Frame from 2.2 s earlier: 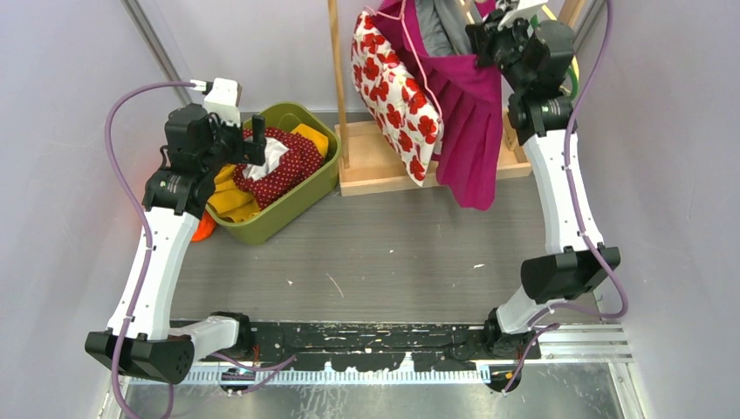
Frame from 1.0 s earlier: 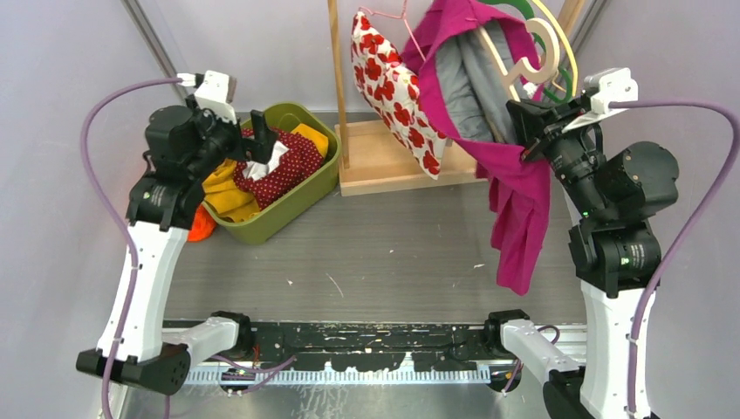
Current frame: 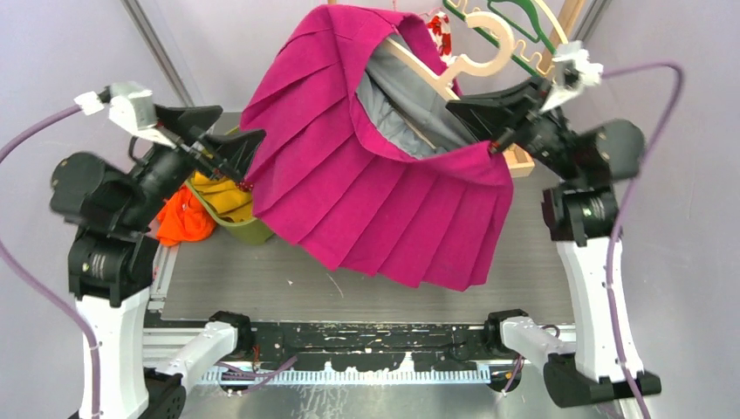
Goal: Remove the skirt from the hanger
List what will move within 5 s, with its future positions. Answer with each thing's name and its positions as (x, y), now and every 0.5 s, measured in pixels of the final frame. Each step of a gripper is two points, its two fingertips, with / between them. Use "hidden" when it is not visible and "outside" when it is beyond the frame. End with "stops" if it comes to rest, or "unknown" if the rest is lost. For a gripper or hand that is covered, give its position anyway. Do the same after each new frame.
magenta pleated skirt: (376, 150) (377, 165) (379, 180) (377, 182) (374, 179) (381, 183) (383, 192) (351, 203) (319, 223) (323, 240) (323, 240)
light wooden hanger: (434, 88) (402, 105) (371, 122) (364, 125) (364, 123) (370, 121) (372, 99) (387, 71) (434, 60) (480, 72) (460, 86)
white garment with red flowers: (437, 46) (419, 58) (402, 69) (399, 72) (400, 71) (400, 71) (399, 73) (393, 84) (389, 94) stops
robot's left gripper: (224, 107)/(263, 128) (245, 84)/(277, 103) (281, 101)/(314, 116) (285, 110)/(321, 126) (296, 94)/(300, 95) (287, 71)/(290, 72) (302, 101)/(305, 102) (293, 101)/(296, 102) (225, 30)/(226, 30) (291, 145)/(305, 148) (314, 194)/(346, 208)
robot's right gripper: (452, 100)/(453, 98) (390, 137)/(392, 135) (377, 139)/(379, 137) (377, 137)/(379, 135) (381, 139)/(383, 137) (396, 141)/(398, 139) (407, 138)/(409, 136) (417, 81)/(420, 79) (426, 61)/(429, 60) (480, 73)/(484, 71) (463, 95)/(467, 94)

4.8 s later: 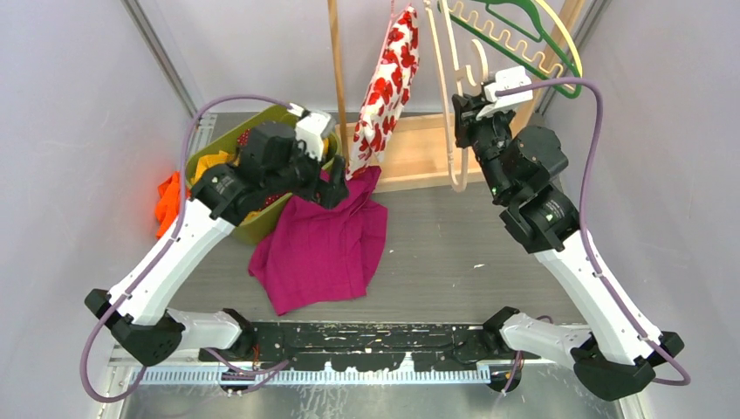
magenta pleated skirt: (323, 240) (323, 240) (323, 240) (323, 242) (318, 212) (283, 149) (246, 113) (244, 143) (247, 167) (262, 166) (267, 170)
robot's left gripper: (317, 176)/(347, 191) (311, 221)/(344, 231) (324, 235)/(356, 242) (341, 235)/(342, 236) (316, 163)/(318, 164) (225, 74)/(228, 74) (148, 15)/(152, 15) (202, 90)/(205, 90) (240, 147)/(242, 147) (296, 178)/(300, 178) (253, 133)/(291, 134)

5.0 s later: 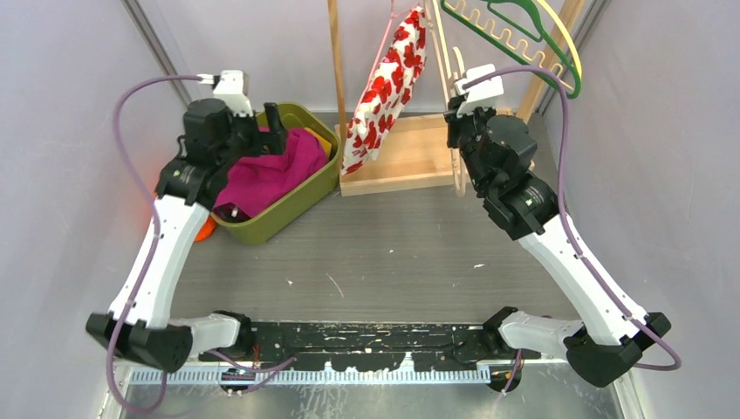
light wooden hanger: (451, 87) (451, 70) (463, 41) (453, 28) (447, 30) (441, 32) (453, 39) (465, 46) (464, 61) (461, 77) (455, 93)
robot's left gripper: (249, 131)/(287, 132) (231, 137)/(272, 137) (217, 142)/(260, 142) (217, 151)/(259, 150) (218, 155)/(260, 154) (219, 158)/(261, 156) (221, 162)/(262, 161) (231, 160)/(271, 160) (291, 125)/(328, 138) (366, 104)/(402, 123) (404, 71)/(439, 89)
robot's right gripper: (452, 103)/(456, 102) (449, 72)/(453, 71) (462, 29)/(465, 29) (455, 13)/(458, 12) (450, 13)/(458, 11) (441, 24)/(453, 22) (462, 27)/(465, 27) (475, 25)/(478, 25) (475, 52)/(478, 52) (471, 82)/(474, 81) (470, 98)/(473, 98)

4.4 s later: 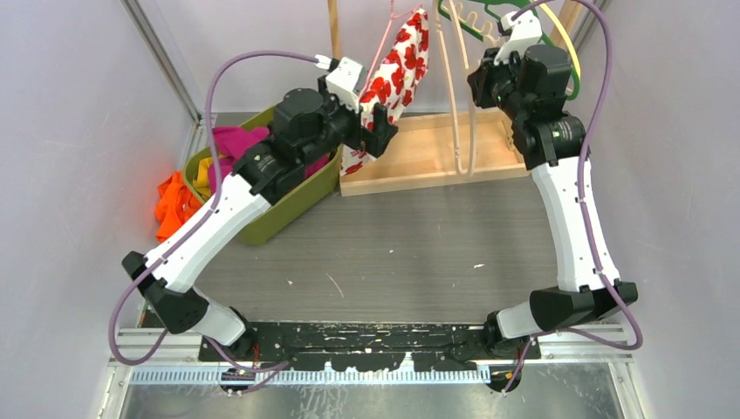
light wooden hanger: (461, 75) (456, 91) (450, 107) (450, 112) (451, 117) (446, 111) (436, 95) (419, 92) (411, 90) stops
robot's left gripper: (361, 107)/(397, 126) (396, 78)/(432, 95) (431, 80)/(463, 96) (439, 78)/(470, 93) (437, 75)/(470, 88) (446, 73)/(470, 80) (454, 66)/(459, 66) (433, 74)/(438, 74) (433, 66)/(438, 66) (433, 59)/(437, 59) (432, 58)/(436, 58)
robot's right gripper: (471, 78)/(474, 77) (471, 97)/(474, 97) (461, 107)/(463, 106) (463, 109)/(466, 109) (462, 115)/(465, 115) (459, 119)/(462, 118) (452, 124)/(455, 123) (471, 141)/(488, 133) (439, 174)/(449, 170) (409, 153)/(419, 148) (396, 140)/(401, 137)

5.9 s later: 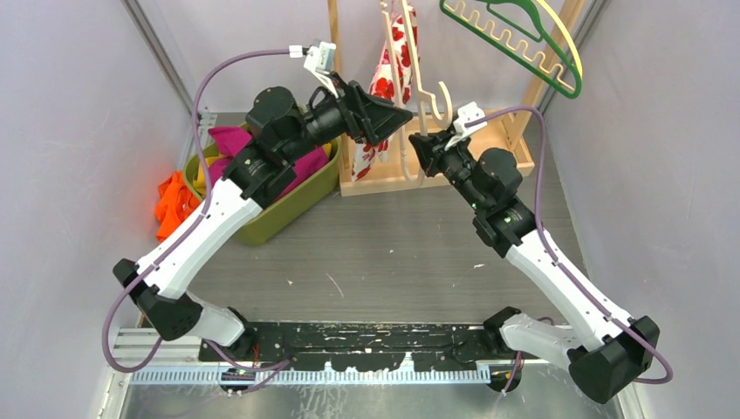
light wooden hanger: (412, 88) (434, 95) (450, 88) (460, 62) (461, 43) (458, 29) (455, 30) (460, 35) (462, 32) (457, 29) (459, 35)
robot's left gripper: (393, 103)/(410, 111) (349, 127)/(369, 141) (331, 138)/(354, 152) (289, 147)/(314, 161) (285, 153)/(312, 164) (287, 158)/(315, 167) stops
robot's right gripper: (412, 135)/(414, 134) (446, 137)/(449, 136) (446, 140)/(449, 139) (446, 91)/(449, 90) (465, 53)/(468, 52) (452, 36)/(455, 35) (451, 43)/(454, 43) (461, 55)/(464, 55) (456, 51)/(459, 51) (454, 50)/(457, 50) (451, 43)/(462, 44)

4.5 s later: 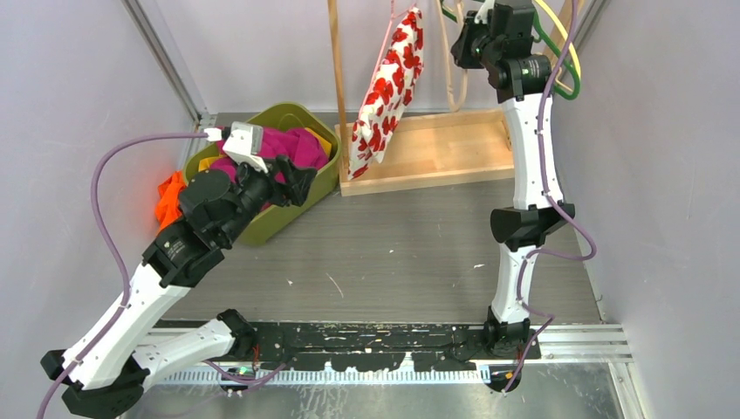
light wooden hanger: (457, 29) (459, 35) (456, 43) (458, 43) (453, 40) (442, 36) (436, 30) (429, 25) (423, 25) (430, 22) (435, 19)
robot's right gripper: (454, 50)/(457, 50) (452, 44)/(462, 44) (453, 51)/(456, 51) (457, 47)/(459, 47) (442, 48)/(444, 49) (434, 39)/(437, 39) (433, 24)/(435, 24) (420, 17)/(422, 17) (411, 22)/(417, 22) (412, 33)/(425, 32) (421, 42)/(428, 42)

